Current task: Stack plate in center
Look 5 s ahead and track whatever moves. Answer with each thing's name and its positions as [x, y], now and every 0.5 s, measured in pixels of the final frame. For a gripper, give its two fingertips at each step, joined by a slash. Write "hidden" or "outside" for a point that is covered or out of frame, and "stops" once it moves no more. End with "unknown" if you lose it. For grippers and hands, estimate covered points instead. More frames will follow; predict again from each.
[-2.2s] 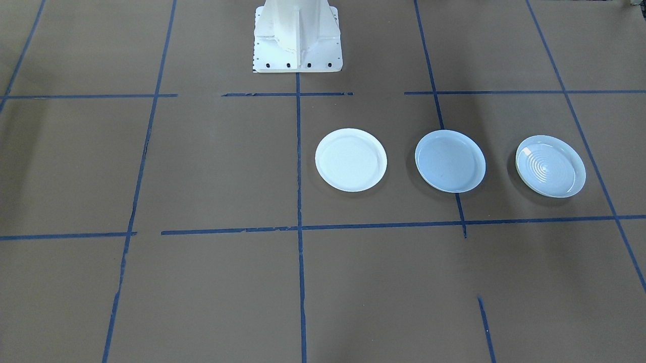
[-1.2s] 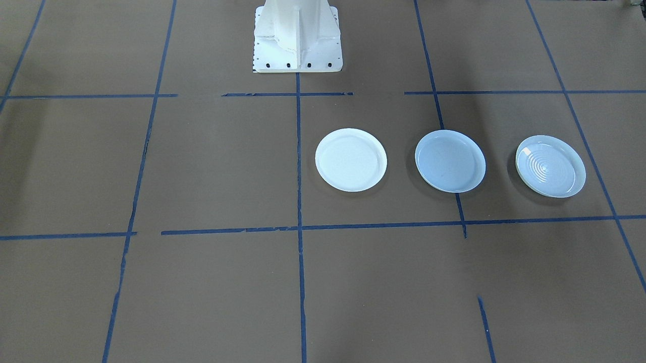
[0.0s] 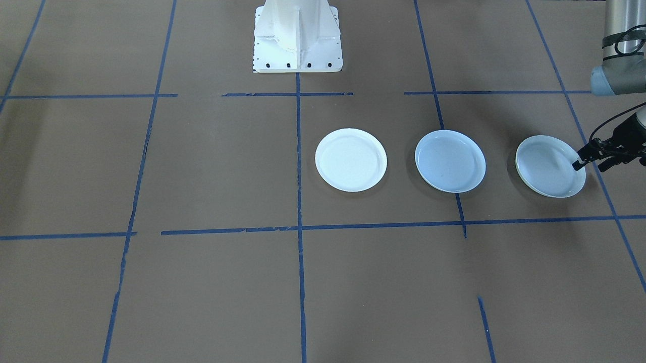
light blue plate: [550, 166] [547, 165] [545, 163] [527, 163] [506, 164] [485, 165] [470, 163] [455, 161] stops
black gripper: [575, 166]/[601, 168] [573, 165]/[588, 166] [571, 163]/[576, 164] [553, 161]/[557, 162] [533, 160]/[537, 161] [512, 157]/[517, 158] [488, 149]/[502, 150] [465, 141]/[487, 143] [438, 142]/[460, 143] [410, 147]/[428, 147] [381, 152]/[395, 151]

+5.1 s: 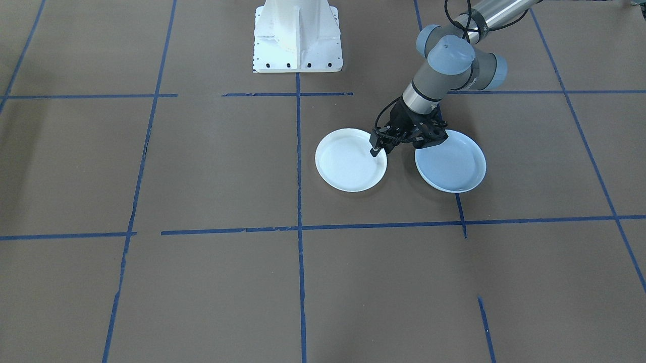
white plate: [350, 159] [349, 158] [352, 156] [388, 155] [424, 154] [455, 154] [453, 157] stops
black gripper: [373, 153]/[387, 152] [375, 150]/[383, 150] [381, 146]/[384, 147] [418, 147]/[421, 148] [455, 148]/[459, 148] [487, 148]/[492, 148] [487, 148]/[499, 149] [487, 148]/[506, 150] [566, 146]/[575, 148] [619, 144]/[622, 147] outside

